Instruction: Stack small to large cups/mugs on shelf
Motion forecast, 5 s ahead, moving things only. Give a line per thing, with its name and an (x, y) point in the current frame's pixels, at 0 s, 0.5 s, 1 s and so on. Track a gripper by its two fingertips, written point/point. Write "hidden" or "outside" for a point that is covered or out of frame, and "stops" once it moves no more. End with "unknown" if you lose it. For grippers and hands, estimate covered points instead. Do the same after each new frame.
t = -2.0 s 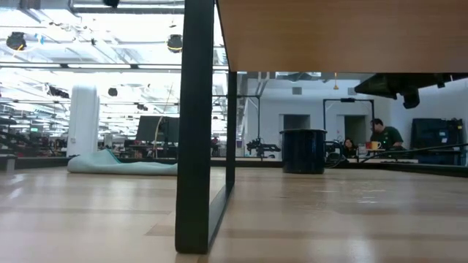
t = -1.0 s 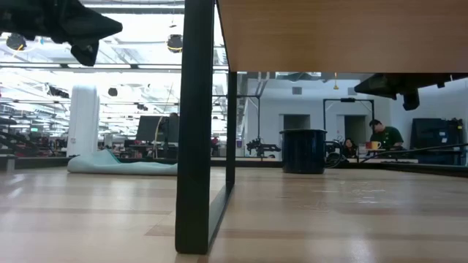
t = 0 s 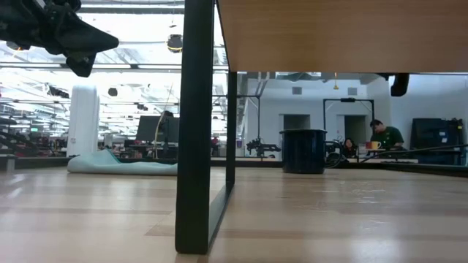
robot's left gripper: (117, 43)/(117, 43) (116, 46)/(116, 46) (116, 47)/(116, 47) (115, 51)/(115, 51) (114, 55)/(114, 55) (114, 56)/(114, 56) (112, 62)/(112, 62) (112, 64)/(112, 64) (112, 65)/(112, 65) stops
robot's right gripper: (352, 54)/(353, 65) (349, 38)/(351, 52) (333, 21)/(338, 31) (314, 47)/(320, 53) (297, 76)/(303, 79) (293, 85)/(293, 85) (288, 110)/(285, 106) (276, 109)/(271, 105) stops

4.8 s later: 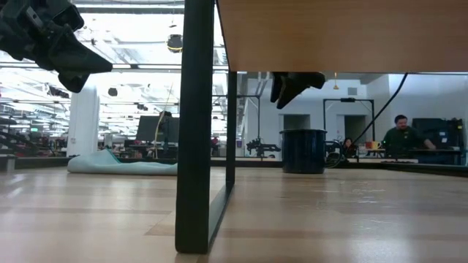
dark blue mug: (304, 151) (304, 151) (304, 151) (304, 151) (304, 151) (304, 151) (304, 151) (300, 149) (297, 144) (303, 124) (305, 96)
robot's right gripper: (276, 111)/(270, 103) (278, 113)/(272, 108) (279, 116)/(273, 111) (284, 135)/(278, 130) (284, 135)/(278, 131) (284, 134)/(279, 131) (286, 135)/(281, 132) (281, 147)/(278, 145) (287, 137)/(286, 137) (293, 114)/(292, 114) (299, 84)/(299, 85)

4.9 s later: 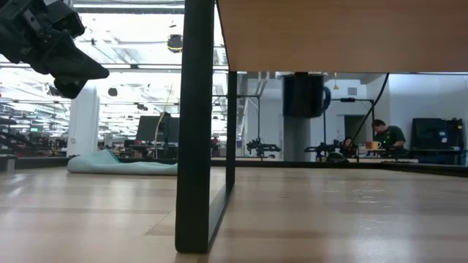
robot's right gripper: (299, 90)/(299, 90) (303, 60)/(303, 61) (325, 28)/(325, 30) outside outside outside outside outside outside outside outside

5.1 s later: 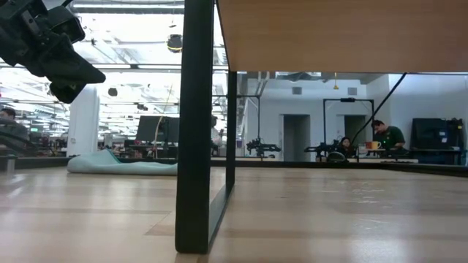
robot's left gripper: (103, 79)/(103, 79) (103, 79)/(103, 79) (103, 79)/(103, 79) (103, 79)/(103, 79) (103, 79)/(103, 79) (104, 78)/(104, 78) (104, 79)/(104, 79) (103, 79)/(103, 79) (104, 77)/(104, 77) (109, 72)/(109, 72) (110, 72)/(110, 72)
robot's right gripper: outside outside outside outside outside outside outside (299, 15)/(300, 16) (328, 25)/(328, 25) (325, 54)/(325, 54) (340, 53)/(340, 54)

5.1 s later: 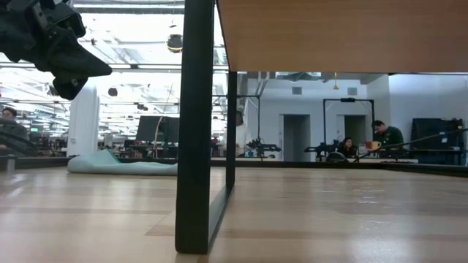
robot's left gripper: (110, 72)/(110, 72) (112, 73)/(112, 73) (114, 54)/(114, 54) (115, 59)/(115, 59) (119, 65)/(118, 56) (112, 39)/(105, 23) (59, 31)/(48, 13) outside outside outside outside
robot's right gripper: (345, 55)/(345, 56) (354, 61)/(354, 61) stops

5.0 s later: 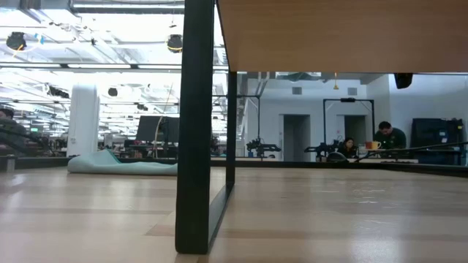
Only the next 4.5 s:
white mug: hidden hidden hidden hidden hidden hidden (31, 135) (128, 103) (213, 82) (250, 95)
robot's left gripper: outside outside outside outside outside outside outside (130, 103)/(130, 103) (197, 74)/(197, 74) (247, 92)/(247, 92)

